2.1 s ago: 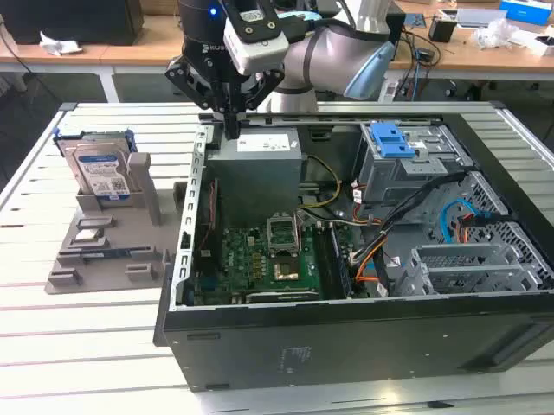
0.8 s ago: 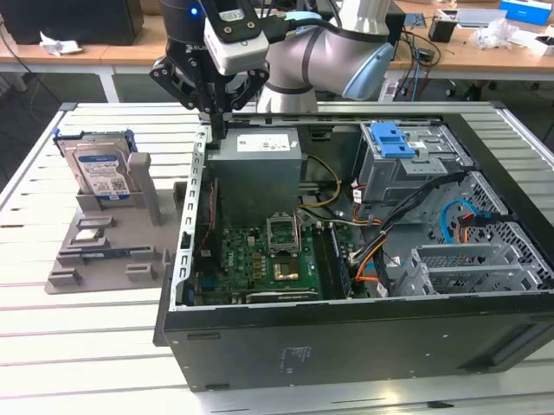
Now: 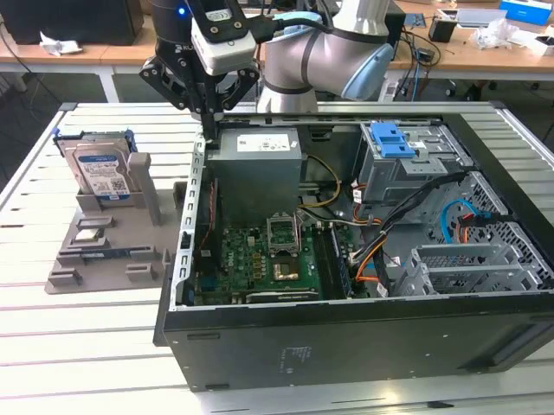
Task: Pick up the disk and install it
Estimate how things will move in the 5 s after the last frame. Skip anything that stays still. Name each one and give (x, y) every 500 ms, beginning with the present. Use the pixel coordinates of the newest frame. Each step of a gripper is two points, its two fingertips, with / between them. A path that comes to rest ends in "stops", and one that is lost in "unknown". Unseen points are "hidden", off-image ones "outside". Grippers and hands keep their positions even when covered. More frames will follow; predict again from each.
black two-finger gripper: (209, 139)/(214, 139) (202, 139)/(207, 139) (196, 139)/(201, 139) (189, 140)/(195, 139) (183, 140)/(188, 139) (176, 140)/(181, 139) (170, 140)/(176, 139) (165, 140)/(170, 139) (160, 140)/(165, 139) (155, 140)/(160, 139) (150, 140)/(155, 139)

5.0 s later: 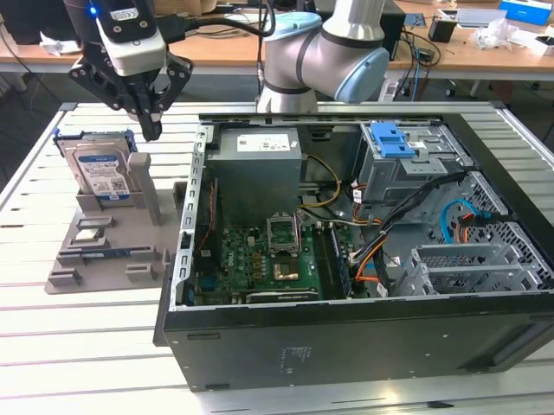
black two-finger gripper: (150, 140)/(155, 139) (143, 140)/(149, 139) (137, 141)/(142, 140) (131, 141)/(136, 140) (126, 141)/(131, 140) (119, 141)/(124, 140) (110, 141)/(116, 140) (104, 141)/(109, 140) (98, 141)/(103, 140) (92, 140)/(98, 139) (87, 139)/(92, 138)

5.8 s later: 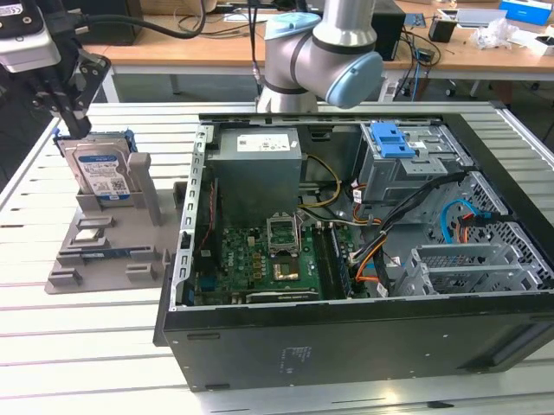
black two-finger gripper: (78, 138)/(83, 137) (69, 138)/(74, 136) (59, 137)/(64, 135) (53, 136)/(58, 134) (52, 134)/(57, 132) (51, 132)/(56, 130) (50, 128)/(56, 127) stops

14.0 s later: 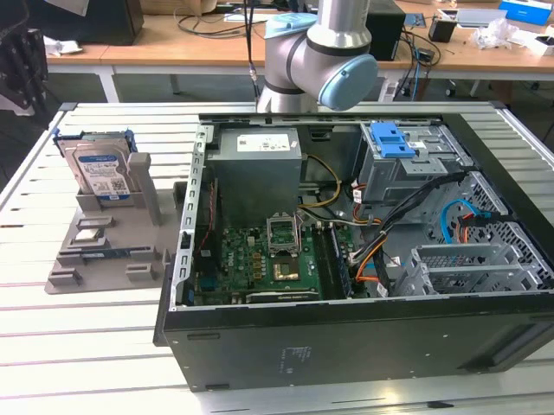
black two-finger gripper: (40, 130)/(45, 121) (37, 133)/(48, 115) (36, 134)/(51, 111) (39, 130)/(53, 109) (42, 127)/(55, 107) (45, 123)/(56, 105) (48, 120)/(59, 102) (52, 116)/(63, 99) (56, 116)/(66, 100) (59, 122)/(69, 105) (63, 128)/(73, 111)

